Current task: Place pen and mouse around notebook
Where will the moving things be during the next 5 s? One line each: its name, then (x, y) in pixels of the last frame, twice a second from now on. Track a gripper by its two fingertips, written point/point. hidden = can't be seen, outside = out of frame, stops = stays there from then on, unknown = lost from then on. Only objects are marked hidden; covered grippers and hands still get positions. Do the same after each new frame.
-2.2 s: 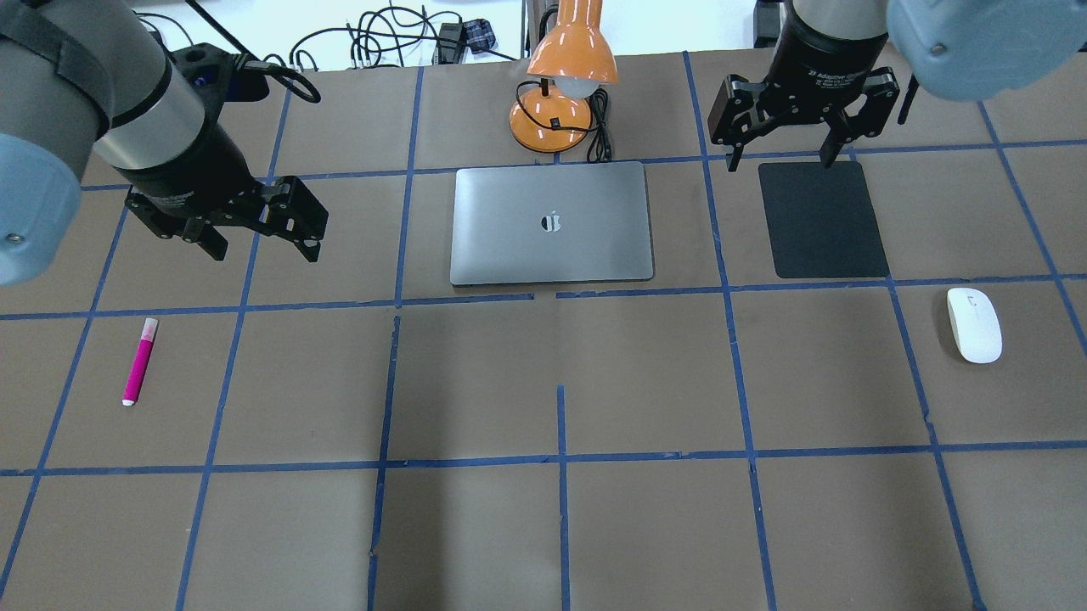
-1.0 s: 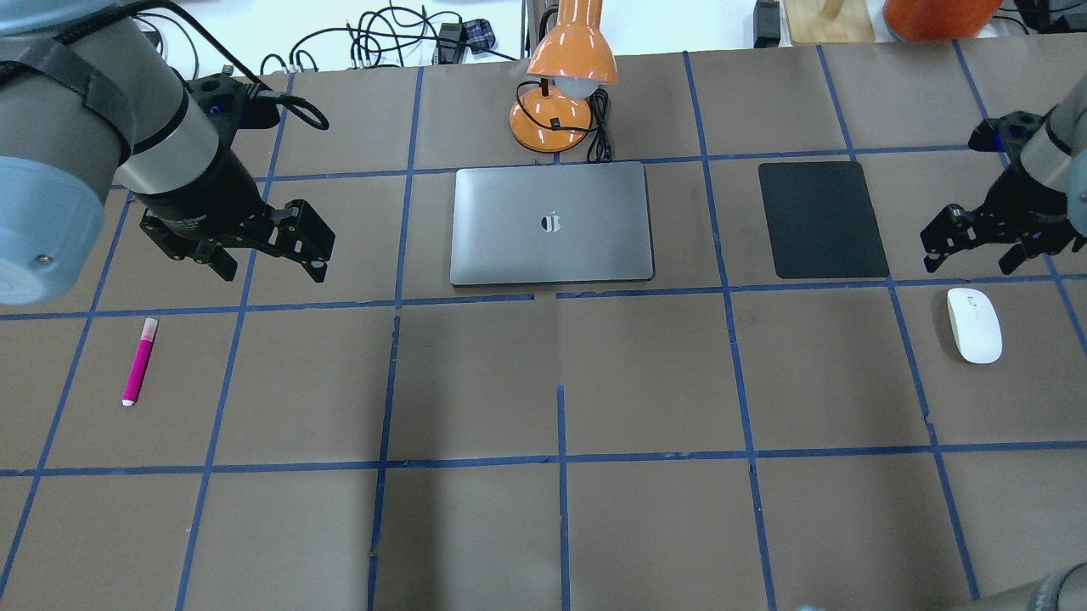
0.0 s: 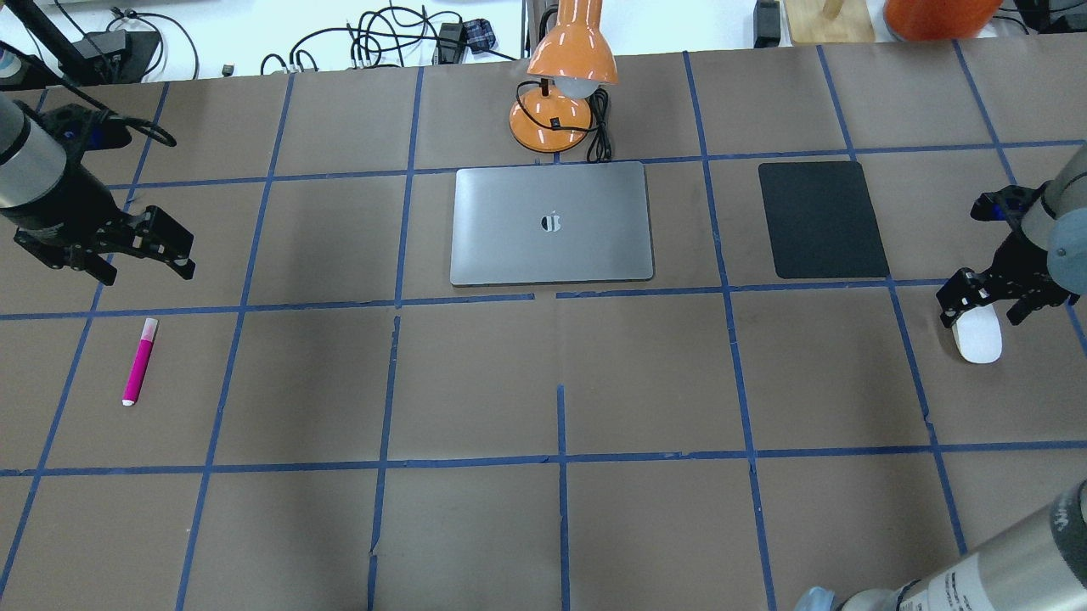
white computer mouse: (975, 324) (977, 322) (957, 283) (880, 219) (831, 219) (820, 226) stops
pink marker pen: (139, 362) (139, 362) (139, 362) (139, 362) (139, 362) (139, 362) (135, 364) (115, 362) (96, 307) (182, 281) (296, 264)
robot's left gripper: (118, 278)/(190, 273) (103, 320)/(168, 317) (102, 341)/(161, 342) (102, 345)/(158, 349) (112, 350)/(158, 354) (126, 356)/(154, 358) (132, 360)/(150, 361) (107, 357)/(118, 357) (82, 304)/(94, 304) (167, 262)/(179, 259) (288, 255)/(299, 249)
robot's right gripper: (947, 321)/(1010, 319) (950, 313)/(998, 312) (949, 253)/(991, 249) (842, 205)/(880, 203) (797, 214)/(832, 213) (789, 200)/(845, 200) (777, 155)/(844, 151) (741, 182)/(829, 172) (730, 197)/(818, 188) (751, 190)/(838, 185) (754, 186)/(842, 182)

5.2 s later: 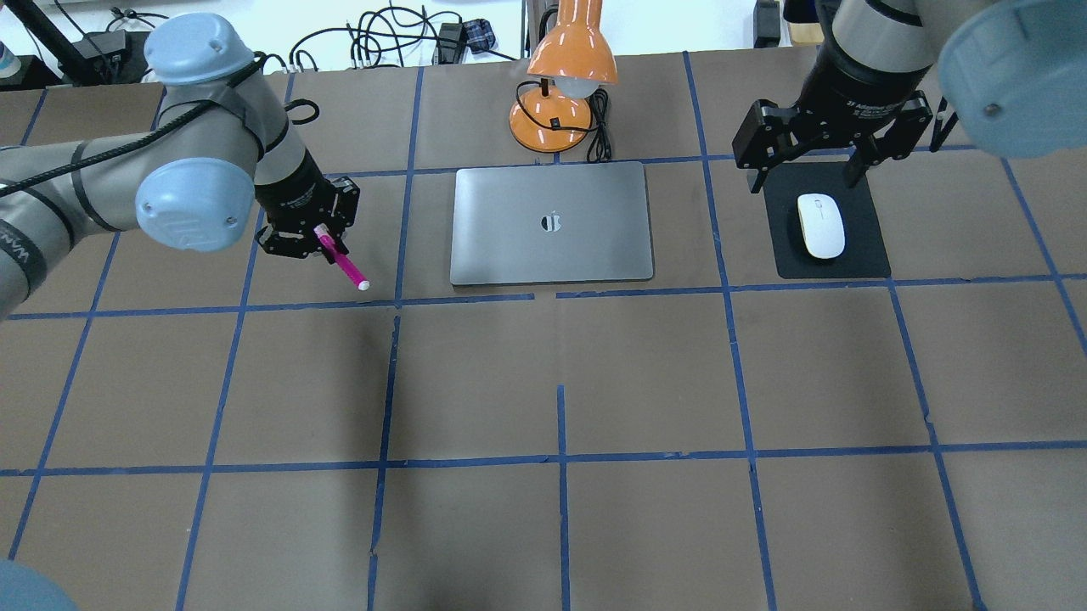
pink marker pen: (341, 258) (407, 272) (477, 293) (521, 312) (543, 325) (553, 327) stops
robot's left gripper: (328, 258)/(338, 251) (393, 273)/(401, 265) (468, 294)/(474, 286) (518, 315)/(523, 306) (541, 332)/(544, 323) (553, 332)/(556, 322) (555, 335)/(557, 326) (557, 336)/(558, 326) (542, 336)/(555, 291) (486, 310)/(521, 262) (403, 262)/(463, 229)

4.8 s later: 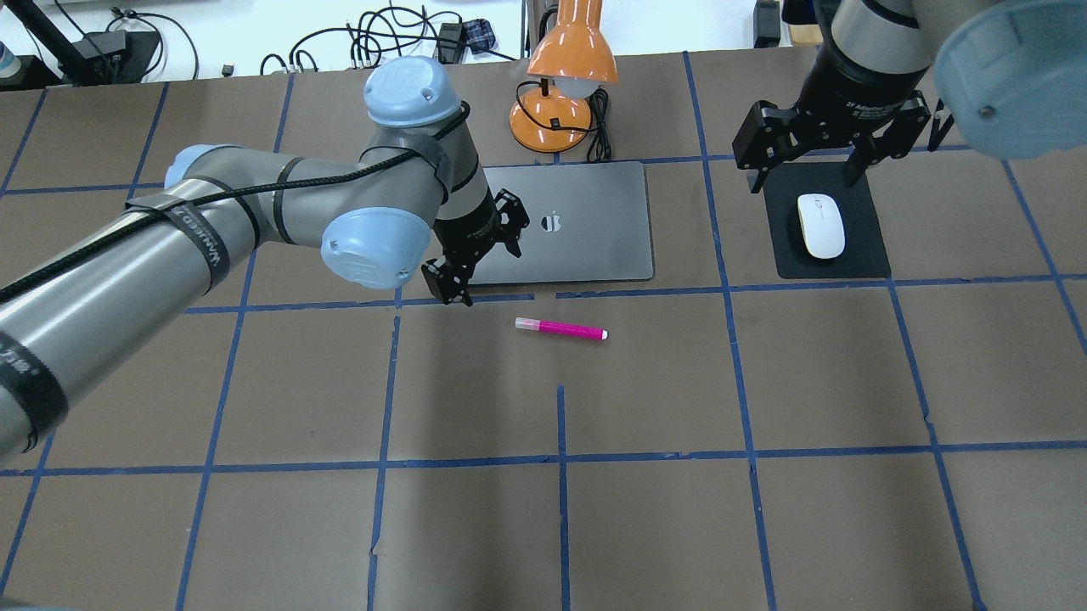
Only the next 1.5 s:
robot's left gripper: (444, 284)/(495, 244) (328, 240)/(398, 218) (257, 231)/(334, 222) (242, 239)/(322, 235)

